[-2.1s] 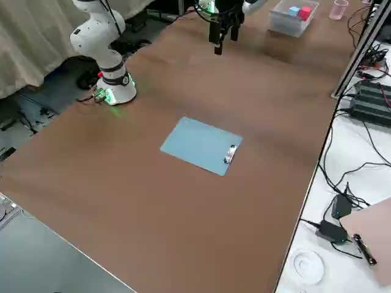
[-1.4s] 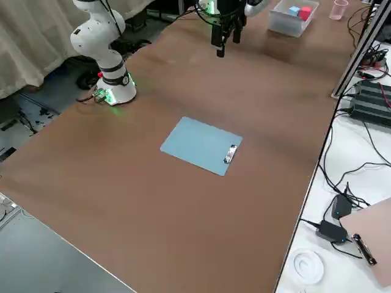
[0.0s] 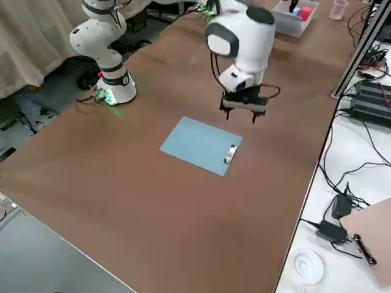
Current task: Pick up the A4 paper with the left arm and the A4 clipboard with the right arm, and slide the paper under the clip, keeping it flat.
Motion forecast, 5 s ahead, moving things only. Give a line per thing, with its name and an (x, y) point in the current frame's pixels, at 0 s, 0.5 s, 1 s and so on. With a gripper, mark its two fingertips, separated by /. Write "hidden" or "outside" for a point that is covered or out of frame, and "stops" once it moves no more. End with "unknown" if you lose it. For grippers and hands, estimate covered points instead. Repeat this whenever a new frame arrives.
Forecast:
light blue clipboard: (202, 145) (202, 145) (202, 145) (202, 145) (202, 145) (202, 145) (202, 146) (203, 146) (202, 145) (202, 145) (209, 134)
white A4 paper sheet: (288, 21) (288, 21) (288, 21) (288, 21) (288, 21) (288, 21) (290, 17) (292, 12) (293, 8) (294, 4) (293, 3)
left gripper: (227, 119)/(254, 123) (225, 132)/(249, 137) (223, 146)/(244, 150) (222, 150)/(242, 155) (222, 151)/(240, 157) (222, 153)/(239, 159) (223, 154)/(237, 158) (225, 154)/(236, 158) (226, 154)/(236, 156) (227, 152)/(235, 155) (236, 141)/(243, 143)
right gripper: (291, 12)/(304, 2) (287, 16)/(302, 7) (284, 19)/(300, 13) (283, 19)/(299, 14) (283, 19)/(299, 14) (283, 18)/(298, 13) outside outside outside outside outside

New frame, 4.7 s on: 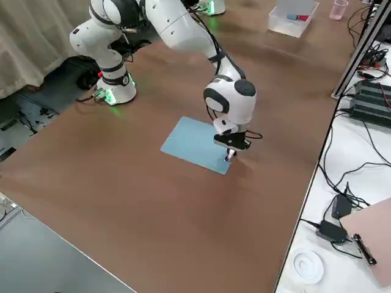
light blue clipboard: (202, 145) (214, 127) (227, 109) (238, 93) (249, 77) (252, 71) (252, 68) (255, 69) (258, 70) stops
left gripper: (227, 152)/(235, 154) (241, 133)/(249, 135) (255, 114)/(262, 116) (266, 96)/(273, 98) (274, 80)/(281, 82) (275, 74)/(281, 75) (273, 70)/(279, 72) (273, 72)/(279, 73) (273, 73)/(280, 75) (272, 69)/(283, 69) (271, 64)/(287, 61)

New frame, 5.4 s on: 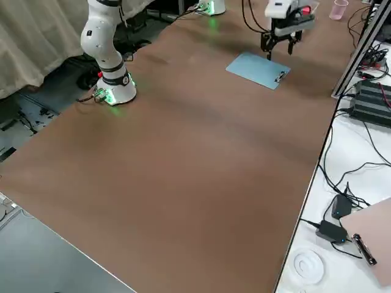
white A4 paper sheet: hidden hidden (258, 28) (261, 32) (265, 36) (260, 39) (258, 40) (262, 41) (269, 44) (273, 47) (275, 49)
left gripper: (269, 60)/(290, 54) (249, 56)/(267, 46) (229, 52)/(243, 38) (226, 53)/(241, 40) (224, 55)/(239, 41) (223, 56)/(238, 41) (223, 56)/(237, 41) (222, 56)/(237, 41) stops
right gripper: outside outside (260, 4)/(261, 3) (263, 7)/(265, 7) (266, 11)/(268, 10) (261, 13)/(263, 12) (259, 14)/(261, 13) (264, 16)/(266, 15) (269, 20)/(271, 19) (273, 22)/(274, 22) (274, 25)/(275, 24)

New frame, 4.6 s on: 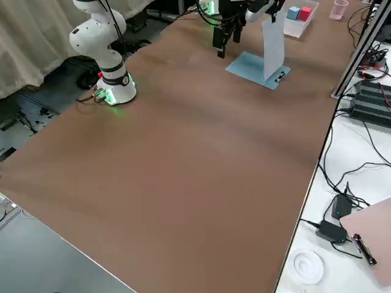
white A4 paper sheet: (274, 48) (275, 49) (275, 51) (270, 55) (265, 58) (264, 60) (263, 61) (262, 62) (261, 63) stops
right gripper: (273, 23)/(275, 22) (274, 25)/(276, 25) (273, 28)/(275, 28) (268, 31)/(270, 31) (263, 35)/(265, 34) (261, 37)/(262, 36) (259, 39)/(261, 38) (257, 41)/(259, 40) (257, 42)/(259, 42) (256, 44)/(258, 44) (254, 45)/(258, 44)

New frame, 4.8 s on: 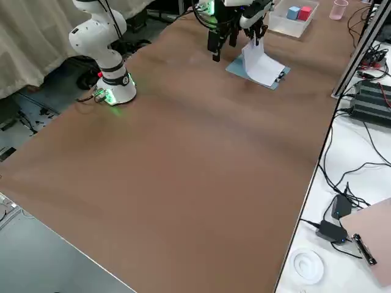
right gripper: (256, 45)/(258, 45) (252, 44)/(259, 44) (247, 42)/(260, 44) (246, 39)/(261, 41) (253, 27)/(267, 29) outside outside outside outside outside outside

